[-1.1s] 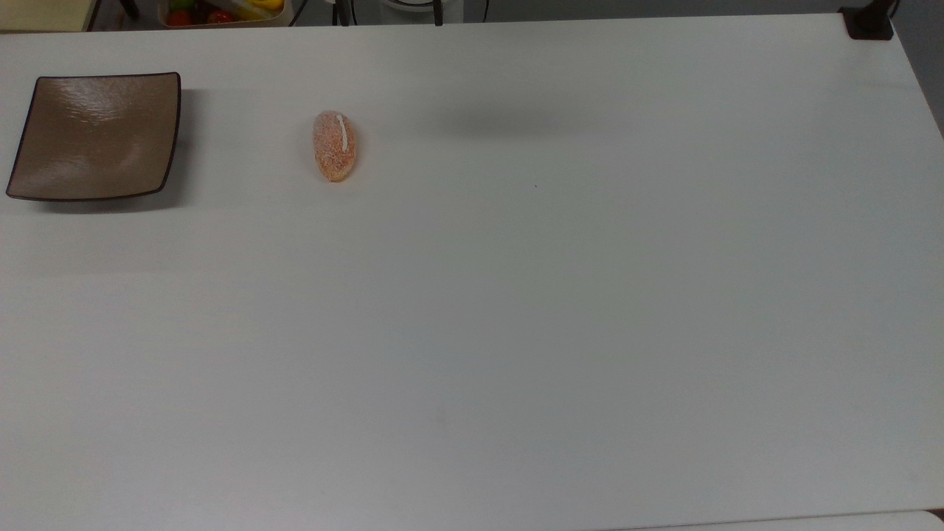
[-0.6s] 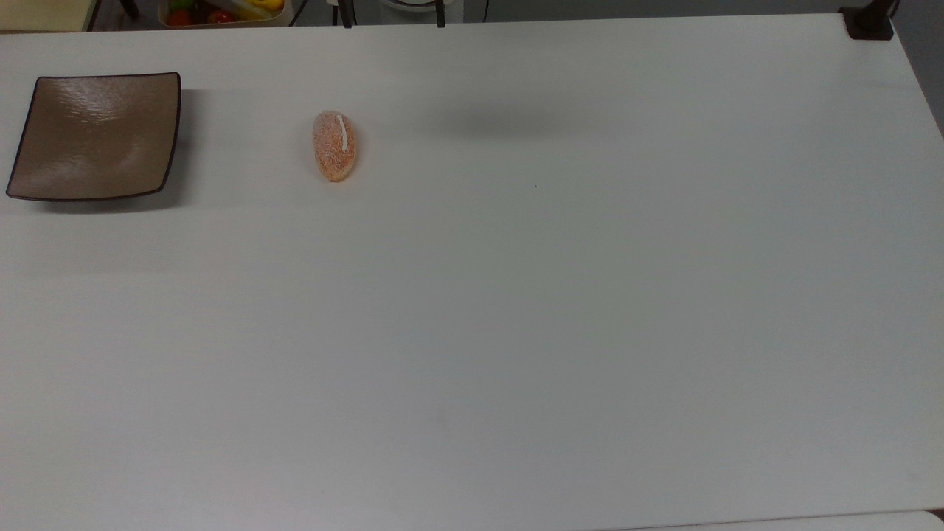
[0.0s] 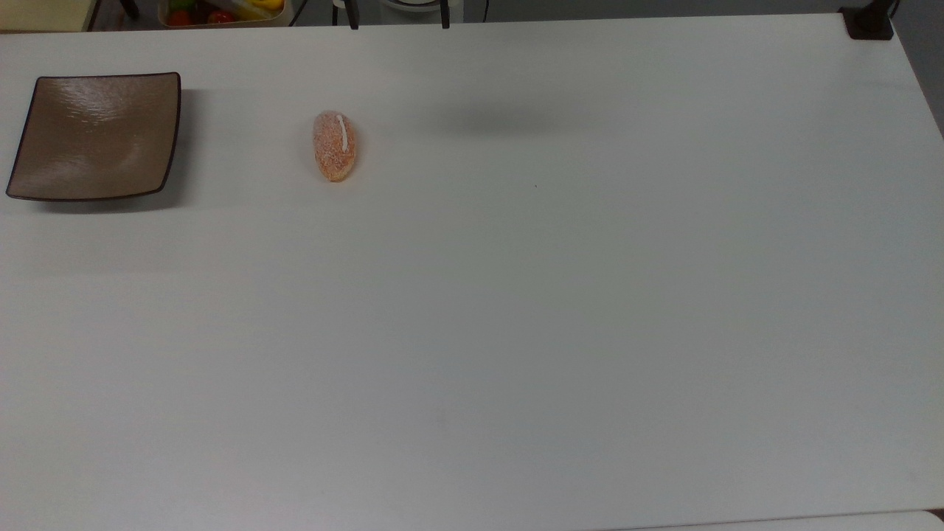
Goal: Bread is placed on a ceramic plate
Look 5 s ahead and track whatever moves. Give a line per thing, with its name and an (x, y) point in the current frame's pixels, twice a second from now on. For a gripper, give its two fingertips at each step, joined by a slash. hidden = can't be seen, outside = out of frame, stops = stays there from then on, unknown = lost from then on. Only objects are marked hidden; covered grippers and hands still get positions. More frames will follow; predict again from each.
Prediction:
oval bread roll: (335, 146) (335, 146) (335, 146) (335, 146) (335, 146) (335, 146) (330, 147) (319, 140) (292, 100) (234, 68) (140, 54)
gripper: (357, 19)/(439, 17) (365, 31)/(443, 27) (366, 41)/(437, 36) (353, 63)/(417, 59) (317, 119)/(378, 119) (303, 154)/(362, 155) (315, 159)/(347, 160) (312, 152)/(329, 153) (294, 107)/(313, 109) (243, 82)/(253, 83) (148, 62)/(157, 63)

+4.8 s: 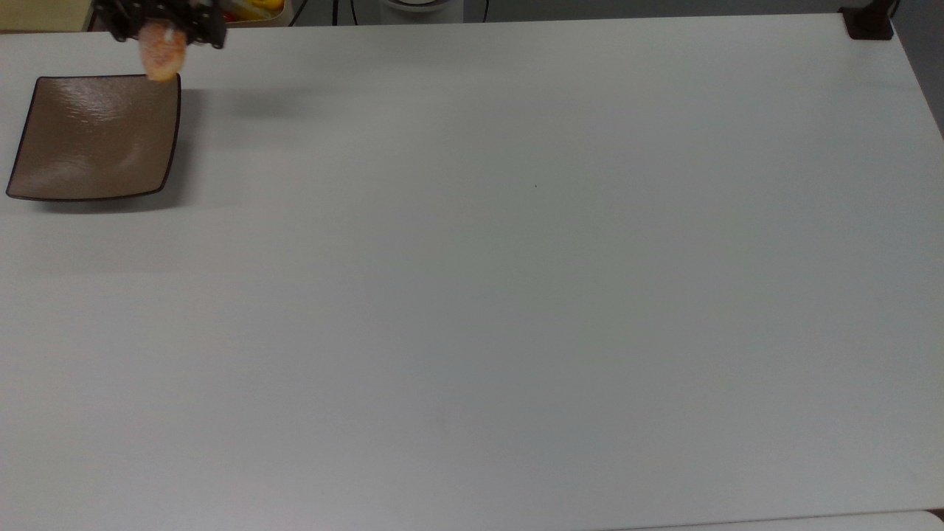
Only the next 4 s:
oval bread roll: (162, 44) (92, 75) (82, 121) (89, 140) (97, 144) stops
gripper: (177, 63)/(185, 63) (103, 94)/(112, 95) (87, 141)/(99, 142) (80, 157)/(115, 158) (61, 152)/(126, 154) (51, 111)/(122, 114) (77, 14)/(154, 22) outside outside

